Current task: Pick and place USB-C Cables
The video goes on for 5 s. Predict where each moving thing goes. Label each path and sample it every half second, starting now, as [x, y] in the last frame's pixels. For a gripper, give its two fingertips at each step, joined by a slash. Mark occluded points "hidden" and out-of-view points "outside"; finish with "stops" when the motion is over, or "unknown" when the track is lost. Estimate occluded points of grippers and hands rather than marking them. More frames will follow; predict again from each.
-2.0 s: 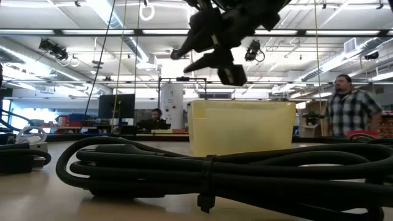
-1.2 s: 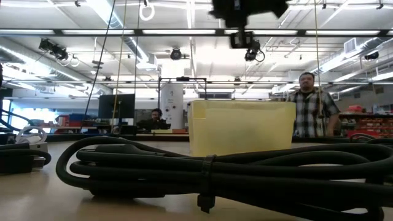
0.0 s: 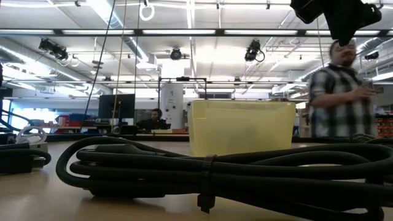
thin black coiled cable: [365, 139] [365, 139] [365, 139] [365, 139] [365, 139] [365, 139] [365, 139] [365, 139] [365, 139] [365, 134] [366, 108]
robot's right gripper: [337, 40]/[345, 45] [353, 49]/[359, 52] [350, 50]/[357, 53] [350, 50]/[356, 53] [350, 50]/[357, 53] [351, 51]/[358, 54] [357, 59]/[372, 64] [385, 94]/outside [362, 136]/outside [389, 148]/outside outside

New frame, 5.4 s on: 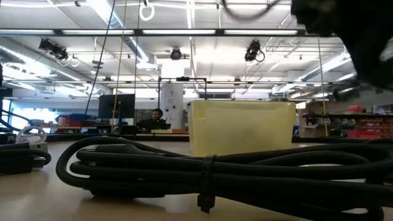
thin black coiled cable: [367, 88] [278, 60] [249, 94] [255, 116] stops
robot's left gripper: outside outside outside outside outside outside [196, 45]/[192, 40] [207, 100]/[204, 98] [219, 121]/[214, 122] [216, 144]/[211, 146] [206, 142]/[206, 142]
robot's right gripper: [362, 75]/[362, 75] [257, 44]/[257, 44] [244, 96]/[244, 96] [243, 111]/[244, 111] [231, 88]/[241, 98] outside outside outside outside outside outside

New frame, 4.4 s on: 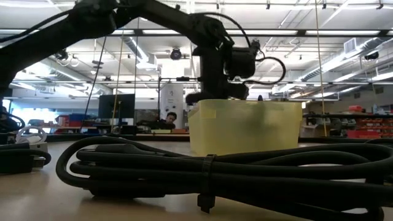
black cable with red strap: hidden hidden [202, 95] [216, 28] [232, 49] [247, 70] [260, 90] [259, 103] [259, 111] [259, 123] [259, 125]
robot's left gripper: [218, 139]/[212, 140] [210, 145]/[209, 145] [201, 96]/[201, 96] [222, 28]/[219, 27] [245, 41]/[242, 40] [260, 80]/[256, 80] [263, 96]/[260, 96] [260, 107]/[257, 107] [255, 113]/[252, 112] [256, 113]/[242, 110] [228, 60]/[227, 52]

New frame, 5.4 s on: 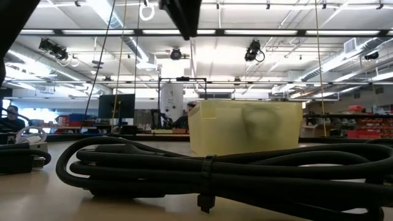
white coiled cable: hidden hidden hidden hidden hidden hidden [121, 145] [130, 77] [213, 49] [244, 75] [249, 97]
robot's left gripper: [187, 40]/[194, 37] [128, 71]/[138, 73] [88, 106]/[109, 107] [120, 125]/[142, 124] [107, 125]/[127, 126] [109, 146]/[128, 147] [120, 154]/[123, 154] [132, 85]/[135, 86] [218, 39]/[220, 37] [252, 82]/[255, 81] [245, 99]/[248, 98]

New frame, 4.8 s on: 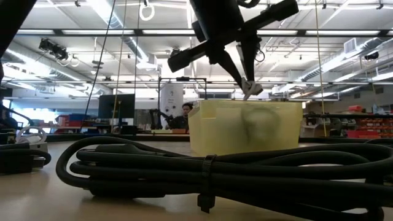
black cable with red strap: [259, 125] [243, 133] [237, 133] stops
white coiled cable: [251, 88] [247, 110] [249, 125] [249, 134] stops
robot's left gripper: [249, 90]/[251, 89] [249, 114]/[252, 113] [248, 118]/[257, 115] [252, 101]/[266, 95] [197, 46]/[209, 43] [102, 61]/[122, 62] [114, 39]/[124, 38] [47, 42]/[56, 42] [17, 100]/[38, 98] outside/[24, 119] outside/[25, 157]

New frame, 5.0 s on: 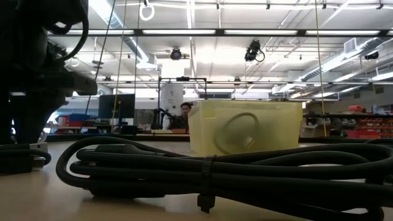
white coiled cable: [31, 139] [45, 136] [159, 46] [223, 56] [238, 66] [238, 85] [235, 103] [236, 111] [243, 104] [246, 107] [246, 115]
robot's left gripper: outside/[25, 157] [20, 154]/[25, 154] [176, 40]/[179, 38] [226, 55]/[228, 53] [239, 66]/[242, 63] [238, 85]/[241, 82] [243, 111]/[246, 109] [237, 122]/[242, 118] [255, 107]/[267, 97] [240, 106]/[246, 101] [240, 82]/[243, 79]

